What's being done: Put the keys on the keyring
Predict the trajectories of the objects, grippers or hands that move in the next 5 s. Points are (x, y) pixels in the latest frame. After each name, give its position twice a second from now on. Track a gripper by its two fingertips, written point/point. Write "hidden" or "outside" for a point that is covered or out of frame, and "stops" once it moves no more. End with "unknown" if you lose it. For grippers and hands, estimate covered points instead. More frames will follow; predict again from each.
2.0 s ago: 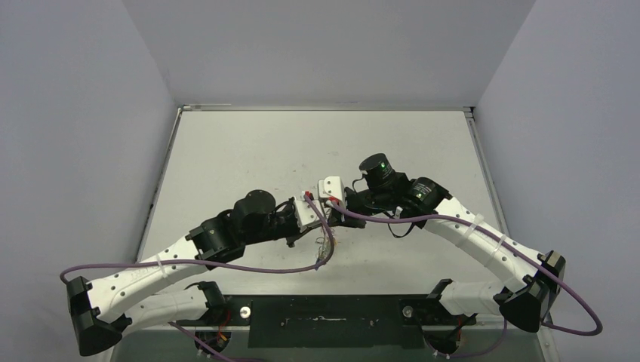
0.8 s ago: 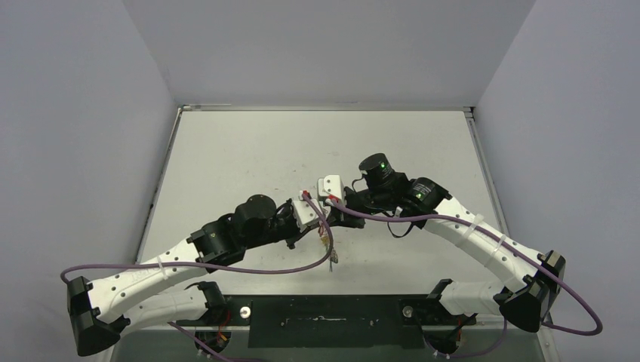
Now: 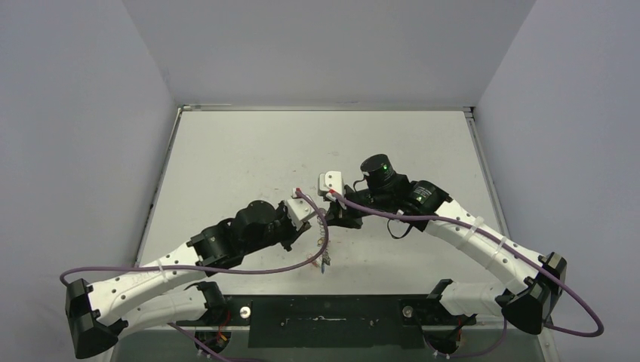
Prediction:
large metal keyring with tags: (323, 240) (338, 229) (346, 229) (347, 231) (346, 230) (346, 230) (345, 230) (343, 232) (341, 232) (337, 233) (334, 234)
key with red tag: (314, 262) (312, 270) (312, 270) (312, 271) (311, 276) (311, 280) hidden (315, 227) (318, 227) (323, 227) (328, 227)
robot's left gripper: (309, 223)/(311, 225) (294, 226)/(306, 235) (296, 260)/(306, 270) (298, 258)/(304, 268) (307, 258)/(309, 263) (310, 265)/(310, 267) (307, 237)/(308, 239) (313, 223)/(314, 225) (325, 211)/(325, 214) (332, 213)/(332, 216) (333, 215)/(334, 217)
robot's right gripper: (323, 223)/(323, 220) (342, 214)/(342, 212) (348, 214)/(348, 211) (348, 215)/(348, 213) (348, 215)/(349, 213) (348, 215)/(349, 213) (348, 215)/(349, 213) (346, 215)/(346, 213) (342, 217)/(342, 214) (335, 219)/(336, 217) (334, 220)/(334, 217)

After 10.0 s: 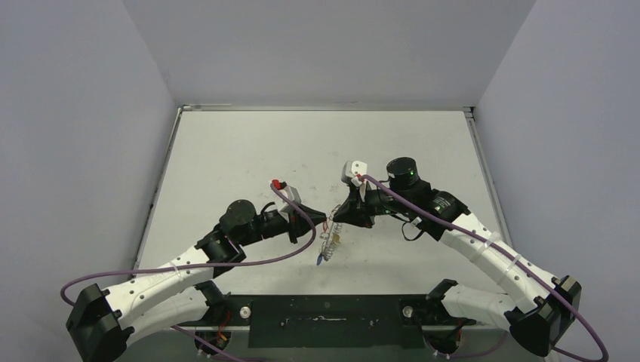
robot's left gripper: (325, 214)/(326, 216) (325, 216)/(326, 218) (321, 213)/(325, 223) (323, 215)/(327, 223) (326, 211)/(328, 217) (327, 212)/(328, 214) (327, 210)/(327, 213) (325, 208)/(326, 210) (325, 209)/(325, 211) (326, 208)/(326, 210) (318, 204)/(322, 216)
robot's right gripper: (333, 218)/(333, 216) (331, 217)/(332, 214) (329, 215)/(329, 213) (328, 214)/(328, 211) (328, 214)/(328, 211) (328, 215)/(329, 212) (329, 217)/(333, 198) (330, 212)/(331, 203) (324, 211)/(325, 204) (326, 212)/(326, 210) (326, 213)/(326, 211)

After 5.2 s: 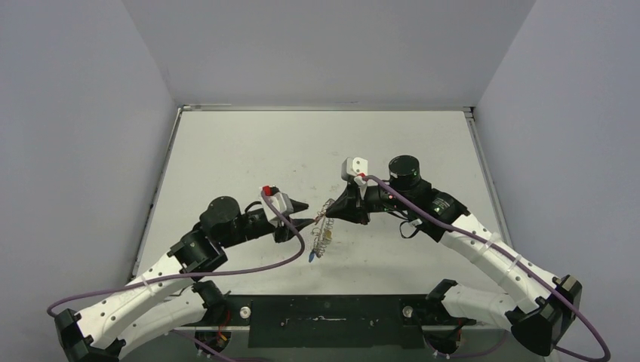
large metal keyring with tags: (324, 228) (322, 229) (323, 231) (322, 231) (328, 231) (325, 226) (324, 221) (325, 222) (324, 221) (318, 215) (318, 212)
key with red tag: (317, 221) (315, 223) (316, 226) (318, 226) (320, 226) (314, 225) (309, 218) (310, 216) (313, 214) (313, 207) (314, 205)
robot's left gripper: (309, 206)/(314, 218) (318, 204)/(321, 212) (320, 204)/(324, 214) (320, 211)/(322, 218) (323, 213)/(325, 218) (322, 213)/(323, 215) (324, 200)/(325, 203) (323, 205)/(323, 207) (322, 207)/(323, 210) (310, 191)/(316, 204) (315, 187)/(317, 192)
robot's right gripper: (325, 213)/(326, 211) (323, 214)/(323, 211) (323, 217)/(323, 214) (322, 216)/(322, 213) (323, 215)/(323, 212) (323, 217)/(323, 208) (324, 207)/(325, 187) (324, 205)/(324, 197) (322, 206)/(322, 203) (319, 197)/(319, 195) (318, 193)/(318, 190)

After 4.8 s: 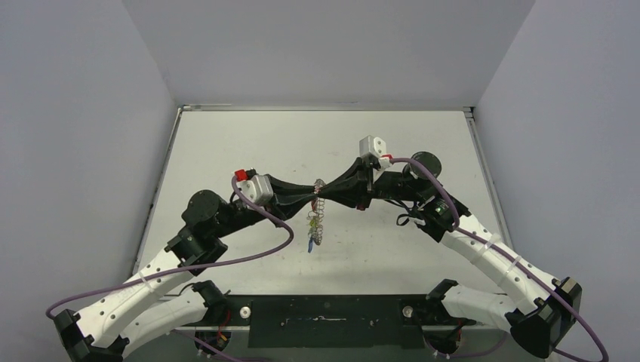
large metal keyring with tags: (317, 212) (321, 211) (323, 210) (321, 219) (322, 213) (317, 225) (317, 229) (317, 227) (318, 222) stops
key with red tag: (314, 205) (314, 205) (314, 205) (310, 210) (309, 207) (309, 218) (311, 219) (312, 218) stops
robot's left gripper: (315, 187)/(317, 193) (315, 188)/(318, 195) (320, 190)/(321, 192) (316, 194)/(317, 197) (315, 194)/(316, 197) (317, 206)/(317, 209) (318, 206)/(318, 209) (312, 200)/(313, 209) (303, 196)/(308, 208) (309, 202)/(310, 204) (308, 207)/(308, 210)
robot's right gripper: (318, 193)/(318, 190) (318, 193)/(318, 190) (320, 190)/(320, 187) (320, 200)/(321, 187) (324, 203)/(323, 186) (319, 208)/(318, 197) (317, 207)/(317, 203) (319, 207)/(318, 204) (316, 202)/(316, 199) stops

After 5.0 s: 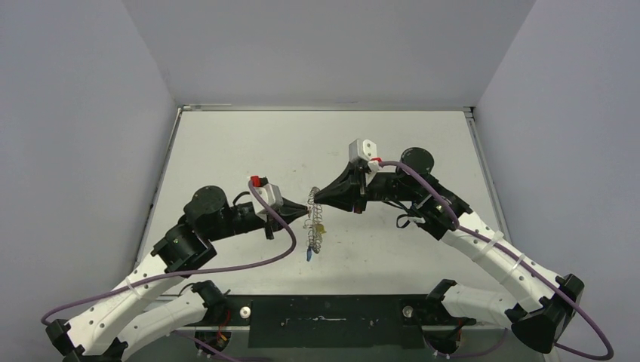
robot's left gripper: (308, 207)/(309, 210) (296, 191)/(301, 202) (309, 188)/(312, 195) (304, 190)/(309, 200) (309, 194)/(313, 202) (314, 200)/(315, 202) (316, 201)/(316, 204) (313, 206)/(314, 209) stops
robot's right gripper: (314, 198)/(314, 195) (314, 198)/(314, 195) (314, 198)/(314, 196) (316, 200)/(316, 197) (316, 199)/(316, 196) (316, 199)/(316, 196) (321, 203)/(322, 187) (318, 205)/(318, 195) (316, 210)/(315, 197) (313, 210)/(313, 204) (313, 211)/(313, 208)

